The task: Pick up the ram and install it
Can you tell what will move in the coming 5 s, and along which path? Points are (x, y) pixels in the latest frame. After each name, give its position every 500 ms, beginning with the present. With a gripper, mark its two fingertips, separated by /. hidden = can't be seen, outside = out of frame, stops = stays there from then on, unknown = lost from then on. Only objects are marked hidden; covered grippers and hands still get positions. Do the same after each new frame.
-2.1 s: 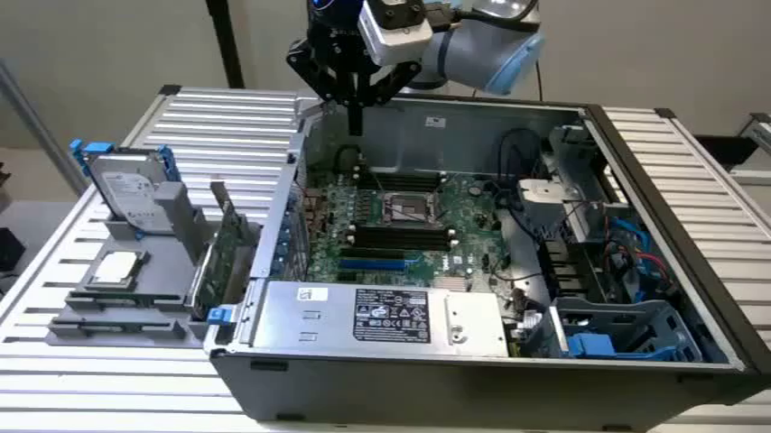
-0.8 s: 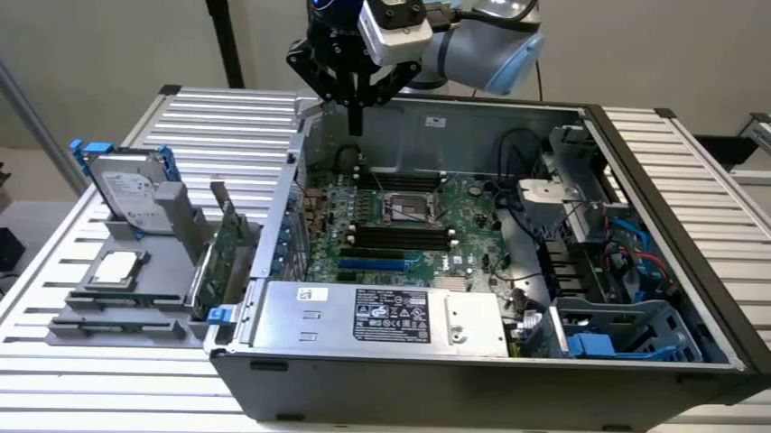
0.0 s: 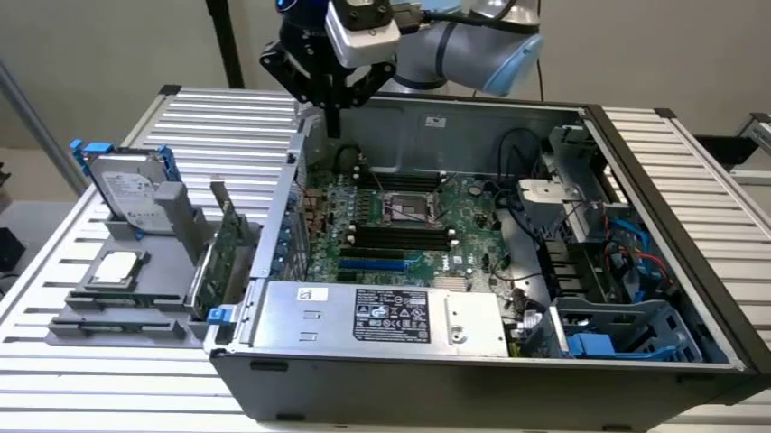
gripper: (333, 132)/(333, 132) (312, 135)/(312, 135) (290, 138)/(290, 138) (268, 141)/(268, 141) (246, 145)/(246, 145) (225, 150)/(225, 150) (205, 155)/(205, 155) (186, 160)/(186, 160) (169, 166)/(169, 166) (151, 171)/(151, 171) (134, 177)/(134, 177)

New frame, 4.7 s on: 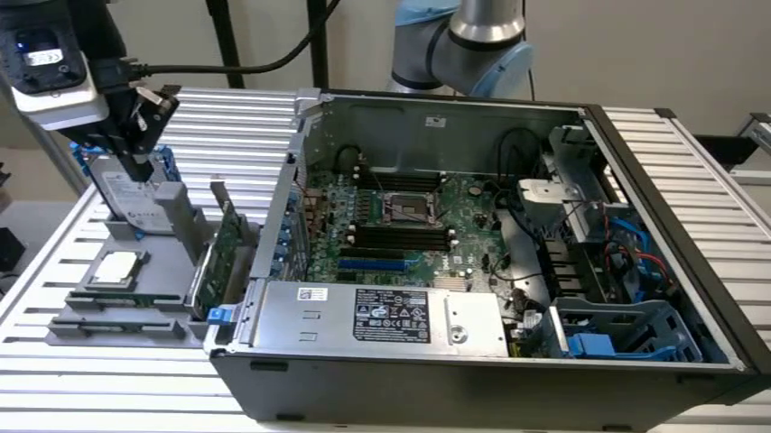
gripper: (144, 174)/(144, 174) (128, 179)/(128, 179) (117, 185)/(117, 185) (107, 191)/(107, 191) (98, 197)/(98, 197) (90, 203)/(90, 203) (85, 206)/(85, 206) (84, 207)/(84, 207) stops

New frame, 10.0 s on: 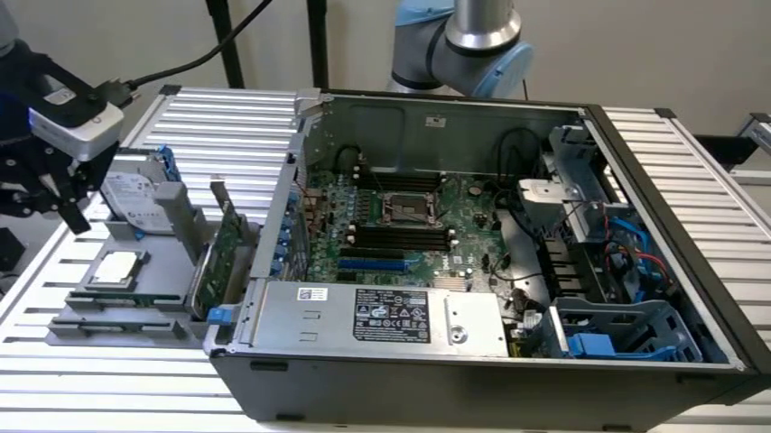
gripper: (82, 223)/(82, 223) (82, 224)/(82, 224) (82, 225)/(82, 225) (83, 227)/(83, 227) (84, 229)/(84, 229) (85, 231)/(85, 231) (86, 233)/(86, 233) (87, 235)/(87, 235) (84, 246)/(84, 246) (84, 254)/(84, 254) (104, 223)/(51, 285)

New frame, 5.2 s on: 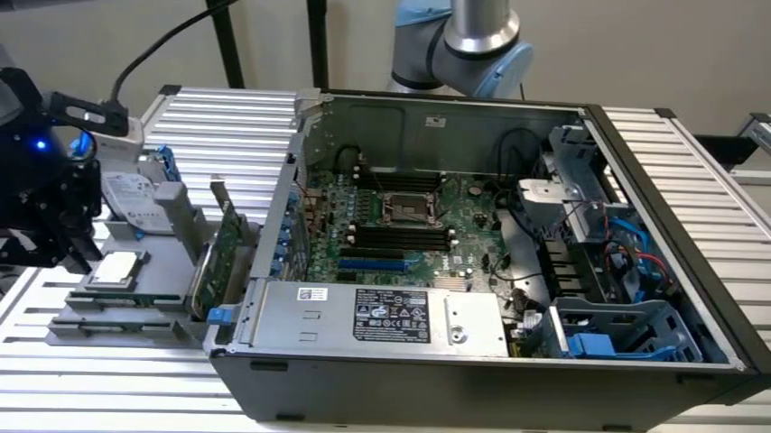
gripper: (105, 224)/(52, 287) (105, 226)/(53, 288) (106, 226)/(53, 288) (106, 226)/(53, 288) (106, 226)/(53, 289) (108, 231)/(57, 293) (111, 237)/(61, 299) (110, 244)/(60, 307) (107, 255)/(56, 320) (106, 263)/(56, 330) (108, 269)/(60, 337)

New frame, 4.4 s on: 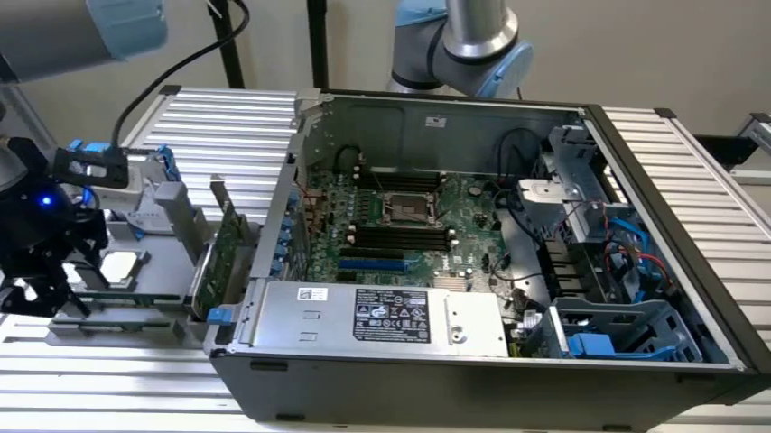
gripper: (106, 262)/(56, 328) (107, 268)/(59, 336) (111, 272)/(65, 340) (115, 277)/(70, 344) (119, 280)/(75, 347) (123, 281)/(82, 347) (125, 285)/(85, 350) (126, 289)/(88, 353) stops

